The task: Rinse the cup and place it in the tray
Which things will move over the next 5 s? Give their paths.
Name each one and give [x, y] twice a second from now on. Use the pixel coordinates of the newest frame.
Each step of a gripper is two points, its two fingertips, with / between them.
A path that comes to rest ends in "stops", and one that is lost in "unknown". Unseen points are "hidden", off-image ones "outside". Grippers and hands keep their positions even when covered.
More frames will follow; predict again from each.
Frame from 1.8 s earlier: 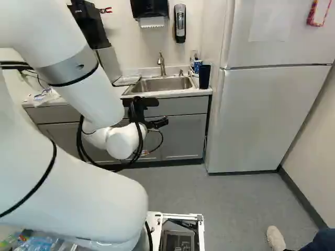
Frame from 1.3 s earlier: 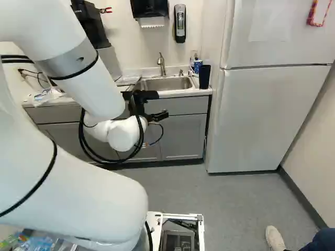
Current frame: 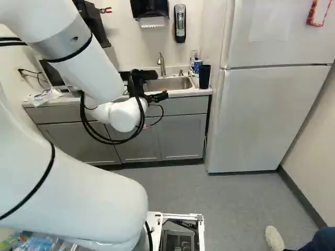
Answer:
black gripper with orange fingertips: [137, 97]/[166, 94] [137, 90]/[166, 87] [137, 84]/[166, 81] [137, 80]/[166, 77] [136, 75]/[166, 72] [136, 70]/[166, 67] [136, 64]/[166, 62] [135, 59]/[166, 57] [135, 54]/[165, 52] [135, 50]/[165, 48] [135, 48]/[165, 46]

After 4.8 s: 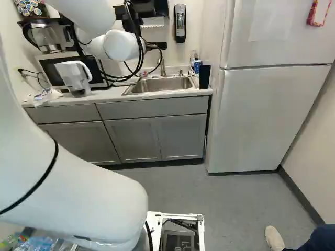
metal faucet handle: [161, 55] [160, 56] [160, 56] [160, 56] [158, 57] [155, 58] [150, 59] [146, 61] [144, 61] stops

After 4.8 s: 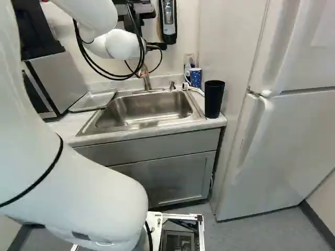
black gripper with orange fingertips: [135, 49]/[165, 47] [136, 53]/[165, 52] [137, 56]/[164, 56] [137, 59]/[164, 60] [138, 59]/[163, 61] [138, 59]/[163, 61] [138, 60]/[163, 63] [140, 57]/[165, 59] [139, 51]/[165, 52] [137, 51]/[164, 52] [130, 53]/[159, 54]

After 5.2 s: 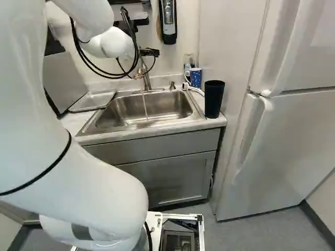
black gripper with orange fingertips: [128, 54]/[157, 55] [127, 69]/[155, 68] [127, 84]/[155, 82] [127, 94]/[154, 92] [130, 95]/[157, 94] [135, 93]/[162, 94] [139, 91]/[166, 94] [141, 87]/[167, 93] [142, 84]/[168, 92] [144, 82]/[170, 90] [145, 79]/[172, 87]

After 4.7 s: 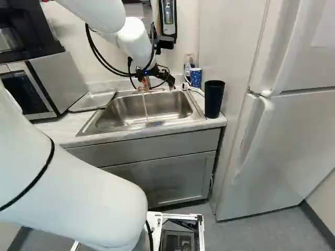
black gripper with orange fingertips: [144, 82]/[171, 89] [146, 78]/[172, 86] [150, 76]/[175, 86] [153, 77]/[176, 88] [156, 79]/[177, 92] [160, 82]/[181, 94] [164, 85]/[185, 96] [169, 85]/[188, 96] [173, 83]/[192, 92] [176, 84]/[195, 91] [178, 87]/[197, 94]

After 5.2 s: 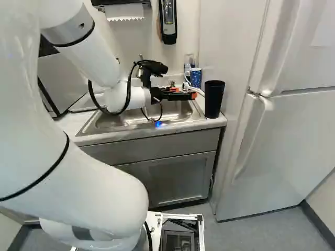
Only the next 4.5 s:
black gripper with orange fingertips: [178, 89]/[197, 95] [178, 89]/[198, 97] [179, 86]/[197, 100] [182, 85]/[200, 99] [184, 86]/[201, 100] [187, 87]/[204, 102] [191, 89]/[208, 105] [196, 88]/[212, 104] [202, 87]/[217, 104] [209, 86]/[223, 101]

